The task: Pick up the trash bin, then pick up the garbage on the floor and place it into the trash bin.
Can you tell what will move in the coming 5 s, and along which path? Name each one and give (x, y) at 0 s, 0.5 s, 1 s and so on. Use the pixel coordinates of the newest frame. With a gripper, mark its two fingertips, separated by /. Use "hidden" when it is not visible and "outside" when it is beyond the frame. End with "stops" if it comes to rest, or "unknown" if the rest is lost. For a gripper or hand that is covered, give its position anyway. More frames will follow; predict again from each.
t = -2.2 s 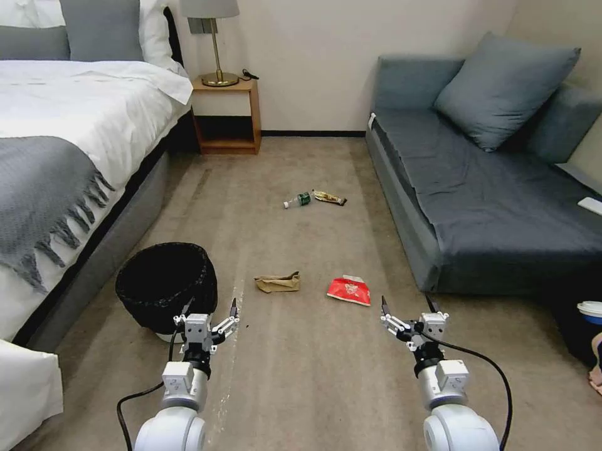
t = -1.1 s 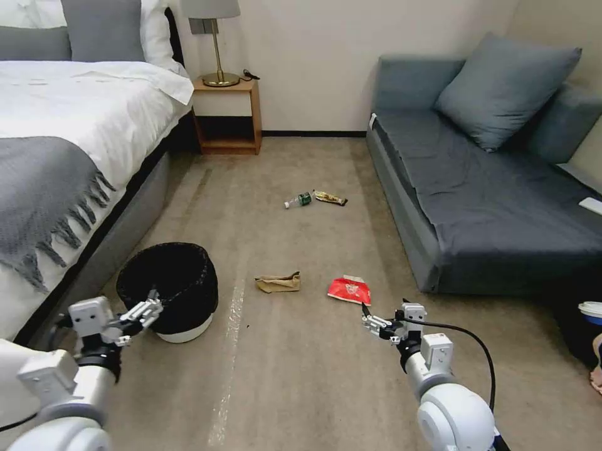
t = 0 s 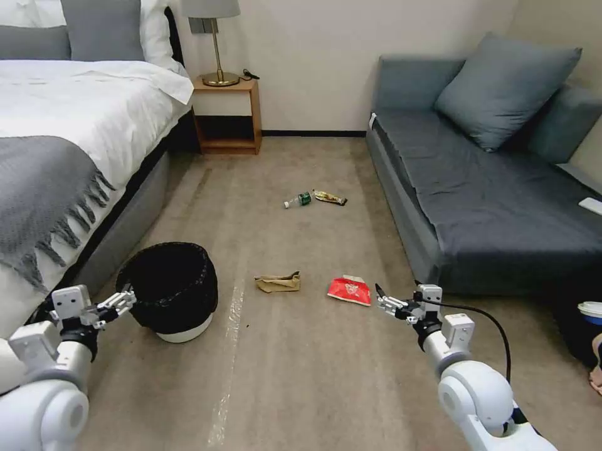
trash bin with black liner: (167, 291) (167, 291) (167, 291) (167, 291) (167, 291) (164, 292) (149, 293) (139, 296) (137, 301) (134, 305) (135, 307)
brown paper bag: (277, 283) (277, 283) (277, 283) (277, 283) (277, 283) (277, 283) (277, 283) (277, 287) (277, 298) (277, 308) (276, 332)
red paper packet: (349, 290) (349, 290) (349, 290) (349, 290) (349, 290) (349, 290) (349, 290) (350, 295) (352, 306) (355, 318) (359, 344)
plastic bottle with green label: (298, 200) (298, 200) (298, 200) (298, 200) (298, 200) (298, 200) (298, 200) (298, 202) (299, 208) (300, 213) (301, 225)
gold snack wrapper: (329, 197) (329, 197) (329, 197) (329, 197) (329, 197) (329, 197) (329, 197) (330, 200) (331, 205) (332, 210) (334, 221)
robot's left gripper: (81, 293)/(133, 281) (77, 293)/(120, 275) (85, 294)/(121, 272) (107, 291)/(139, 271) (116, 292)/(138, 278) (122, 296)/(126, 293) (101, 289)/(103, 289) (77, 282)/(79, 281) (70, 285)/(72, 285) (79, 283)/(82, 282) (81, 285)/(84, 284)
robot's right gripper: (416, 282)/(377, 285) (432, 278)/(392, 280) (433, 275)/(393, 276) (436, 277)/(396, 278) (432, 279)/(393, 279) (428, 280)/(389, 281) (414, 279)/(375, 280) (407, 282)/(370, 283) (402, 284)/(366, 285) stops

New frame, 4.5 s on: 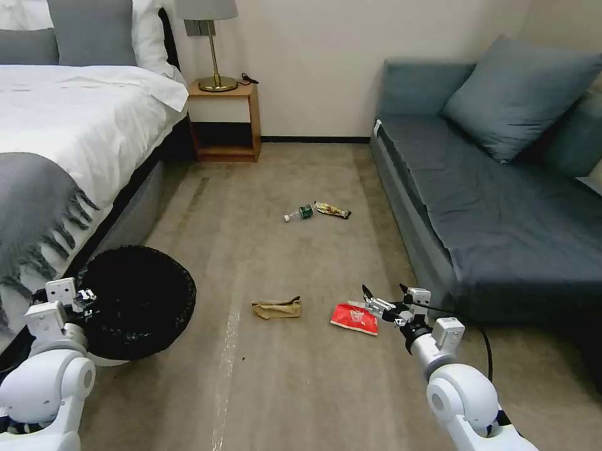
trash bin with black liner: (134, 305) (135, 307) (137, 308) (138, 302) (142, 298) (146, 299) (150, 302) (154, 306) (157, 310) (157, 316) (166, 313)
brown paper bag: (277, 308) (276, 332) (274, 356) (273, 365) (273, 365) (273, 365) (272, 364) (272, 363) (270, 344) (266, 300) (203, 265)
red paper packet: (355, 318) (359, 344) (363, 369) (365, 379) hidden hidden hidden hidden (365, 379) (365, 379) hidden
plastic bottle with green label: (300, 213) (301, 225) (300, 236) stops
gold snack wrapper: (332, 210) (334, 221) (335, 232) stops
robot's left gripper: (79, 283)/(82, 282) (81, 285)/(84, 284) (81, 286)/(83, 285) (77, 284)/(79, 283) (85, 275)/(88, 275) (92, 278)/(94, 278) (95, 281)/(98, 280) (100, 286)/(102, 285) (98, 292)/(100, 291) (102, 297)/(104, 297) (112, 293)/(114, 293)
robot's right gripper: (402, 285)/(365, 286) (402, 287)/(365, 288) (395, 292)/(359, 295) (367, 296)/(333, 302) (307, 315)/(281, 337) (269, 338)/(250, 369) (282, 347)/(264, 376) (285, 354)/(276, 370) (282, 359)/(282, 360) (269, 303)/(269, 303) (198, 274)/(198, 274)

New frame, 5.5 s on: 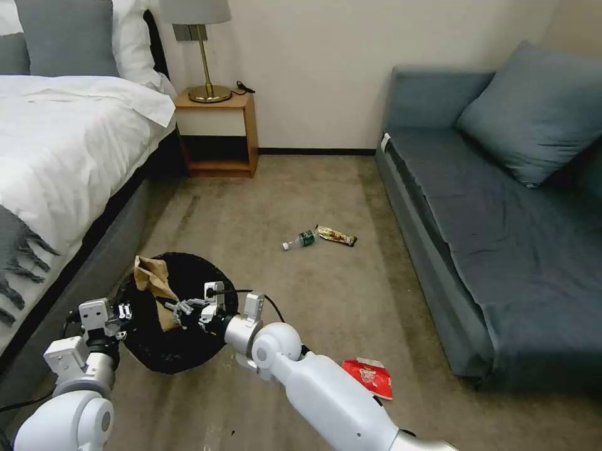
brown paper bag: (157, 292) (161, 314) (165, 331) (165, 328) (163, 327) (164, 329) (162, 330) (163, 331) (164, 332) (168, 333) (172, 334)
red paper packet: (365, 379) (365, 379) (365, 379) (365, 379) (365, 379) (365, 379) (365, 379) (364, 380) (355, 372) (293, 303) (240, 296)
robot's right gripper: (163, 299)/(162, 300) (188, 294)/(170, 302) (239, 298)/(209, 319) (287, 300)/(261, 320) (338, 311)/(316, 334) (360, 346)/(342, 373) (365, 355)/(351, 379) (358, 366)/(354, 374) (353, 364)/(353, 364) (294, 278)/(294, 278) (207, 272)/(207, 272)

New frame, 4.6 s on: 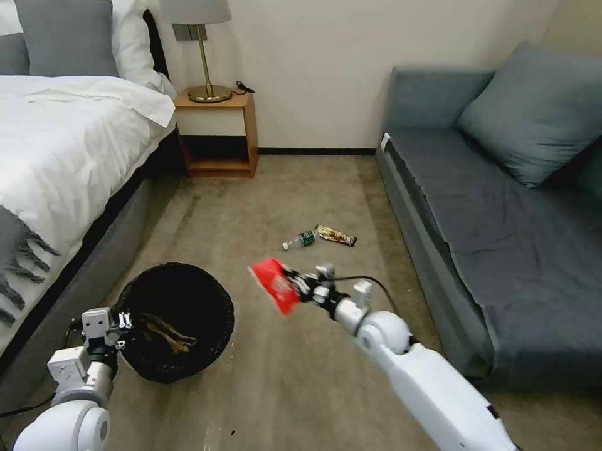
red paper packet: (277, 286) (230, 298) (195, 310) (202, 320) (193, 323) (184, 325) (184, 326) (185, 325) stops
plastic bottle with green label: (300, 241) (300, 241) (300, 241) (300, 241) (300, 241) (300, 241) (299, 244) (299, 254) (299, 267) (300, 283) (301, 304)
gold snack wrapper: (336, 236) (336, 236) (336, 236) (336, 236) (336, 236) (336, 236) (335, 240) (336, 249) (338, 261) (340, 275) (344, 294)
robot's right gripper: (282, 269)/(281, 269) (199, 277)/(199, 277) (206, 291)/(202, 293) (216, 277)/(194, 291) (290, 256)/(260, 267) (328, 262)/(299, 268) (326, 264)/(298, 270) (326, 265)/(297, 272) (326, 267)/(297, 273) (325, 269)/(297, 276) (324, 274)/(296, 282)

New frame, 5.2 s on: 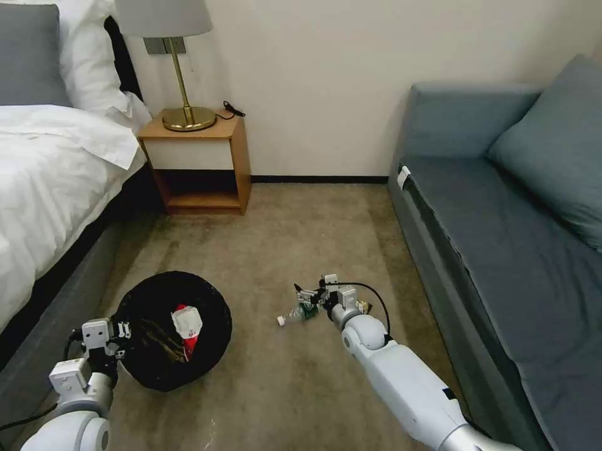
plastic bottle with green label: (301, 313) (303, 335) (303, 338) (303, 338) (303, 339) (302, 342) (300, 346) (296, 339) (274, 295) (214, 270) (190, 290)
gold snack wrapper: (345, 303) (347, 324) stops
robot's right gripper: (324, 277)/(296, 284) (319, 279)/(292, 290) (293, 277)/(275, 300) (309, 299)/(305, 330) (305, 308)/(305, 340) (299, 324)/(300, 356) (302, 335)/(302, 352) (301, 336)/(301, 347) (281, 294)/(277, 304) (222, 264)/(212, 271) (183, 290)/(172, 299)

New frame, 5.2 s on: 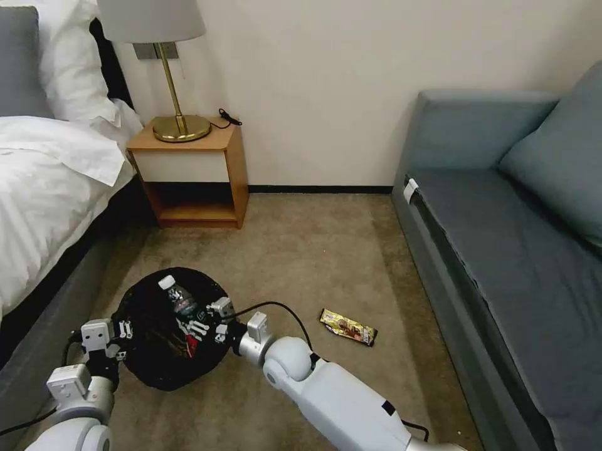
trash bin with black liner: (174, 329) (174, 330) (172, 330) (173, 329) (177, 328) (178, 328) (179, 329) (179, 329) (180, 330) (183, 330) (186, 330)
red paper packet: (189, 331) (179, 335) (174, 336) (173, 336) (177, 334) (178, 333) (178, 335) (179, 335) (180, 335) (183, 335) (185, 334)
gold snack wrapper: (348, 327) (348, 327) hidden hidden (348, 327) (347, 327) (346, 328) (346, 323) (332, 298) (264, 300) (183, 309)
robot's left gripper: (125, 307)/(127, 306) (126, 309)/(127, 309) (121, 309)/(122, 309) (122, 308)/(124, 307) (127, 304)/(129, 304) (129, 304)/(131, 304) (128, 306)/(130, 306) (129, 305)/(131, 305) (129, 307)/(131, 306) (132, 307)/(134, 307) (137, 306)/(139, 306)
robot's right gripper: (190, 303)/(177, 314) (205, 298)/(176, 326) (264, 276)/(238, 299) (334, 291)/(312, 310) (348, 308)/(326, 326) (354, 315)/(333, 333) (352, 320)/(337, 333) (348, 323)/(344, 327) (336, 306)/(336, 306) (253, 270)/(253, 270) (180, 317)/(180, 317)

